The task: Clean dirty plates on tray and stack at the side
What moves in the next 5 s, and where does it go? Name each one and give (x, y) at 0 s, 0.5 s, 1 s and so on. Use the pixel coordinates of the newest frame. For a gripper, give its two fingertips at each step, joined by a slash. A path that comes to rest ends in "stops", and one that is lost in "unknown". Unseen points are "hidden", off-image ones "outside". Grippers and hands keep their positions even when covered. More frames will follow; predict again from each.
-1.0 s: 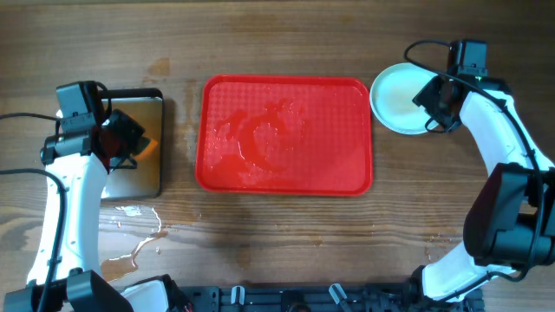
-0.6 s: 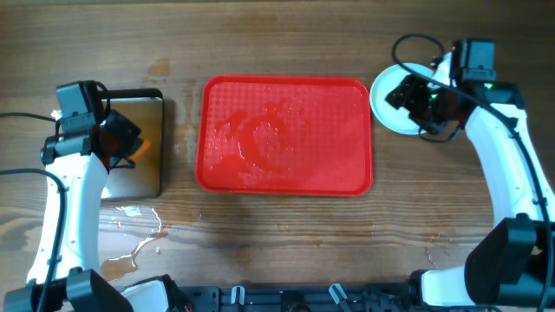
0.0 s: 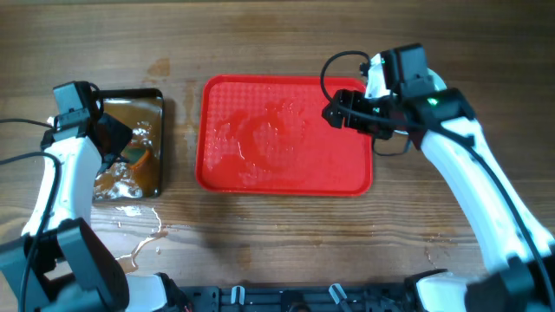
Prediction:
robot's left gripper: (109, 150)/(119, 136) (84, 147)/(111, 109) stops
robot's right gripper: (325, 114)/(355, 121) (366, 146)/(409, 143) (388, 166)/(427, 179) (406, 141)/(395, 190) (430, 155)/(407, 203) (449, 191)/(439, 234) (422, 151)/(449, 155) (410, 150)/(443, 150) (397, 157)/(437, 159) (398, 158)/(441, 158) (397, 158)/(443, 157)

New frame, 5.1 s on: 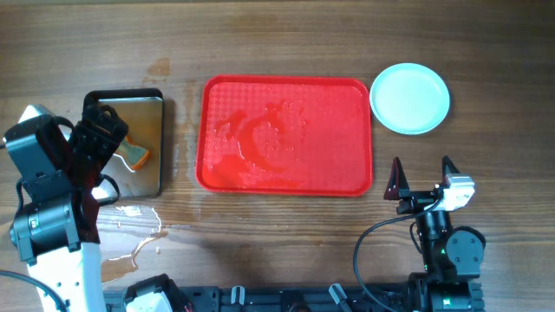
robot's left gripper: (82, 150)/(110, 111) (82, 150)/(110, 111) (92, 170)/(120, 130) (132, 170)/(168, 150) (154, 177)/(189, 166) (160, 174)/(198, 169) (153, 166)/(194, 165) (151, 164)/(196, 166) (146, 164)/(192, 166) stops

